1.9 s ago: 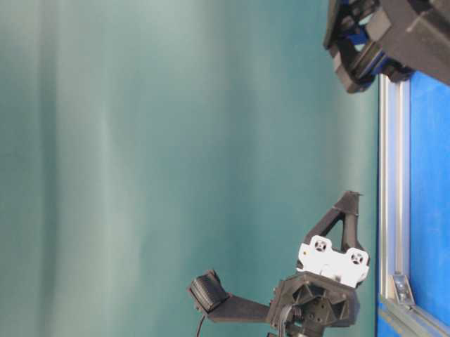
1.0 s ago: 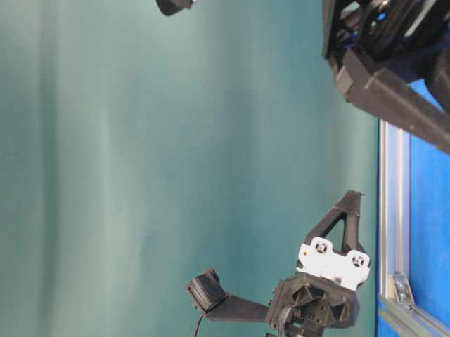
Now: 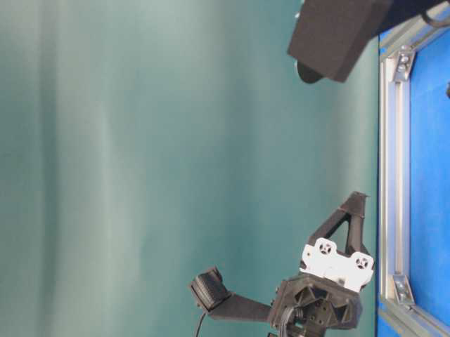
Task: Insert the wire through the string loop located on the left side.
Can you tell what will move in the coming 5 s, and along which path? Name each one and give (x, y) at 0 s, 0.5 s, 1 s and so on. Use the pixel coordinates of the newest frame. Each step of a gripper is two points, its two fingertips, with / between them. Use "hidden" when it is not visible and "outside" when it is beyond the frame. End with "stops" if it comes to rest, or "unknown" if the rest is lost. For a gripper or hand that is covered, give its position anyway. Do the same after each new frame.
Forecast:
black wire with USB plug: hidden hidden hidden hidden hidden hidden hidden hidden (443, 220) (446, 265) hidden
right gripper: outside outside outside outside outside outside outside outside (437, 190)/(445, 182) (445, 225)/(448, 219) outside

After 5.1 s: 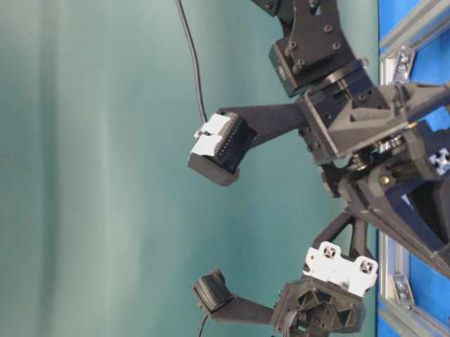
left gripper: (361, 195)/(368, 198) (361, 195)/(368, 198) (361, 195)/(368, 198) (361, 195)/(368, 198) (361, 195)/(368, 198) (361, 195)/(368, 198) (361, 195)/(368, 198) (354, 239)/(361, 242) (370, 311)/(377, 314) outside outside

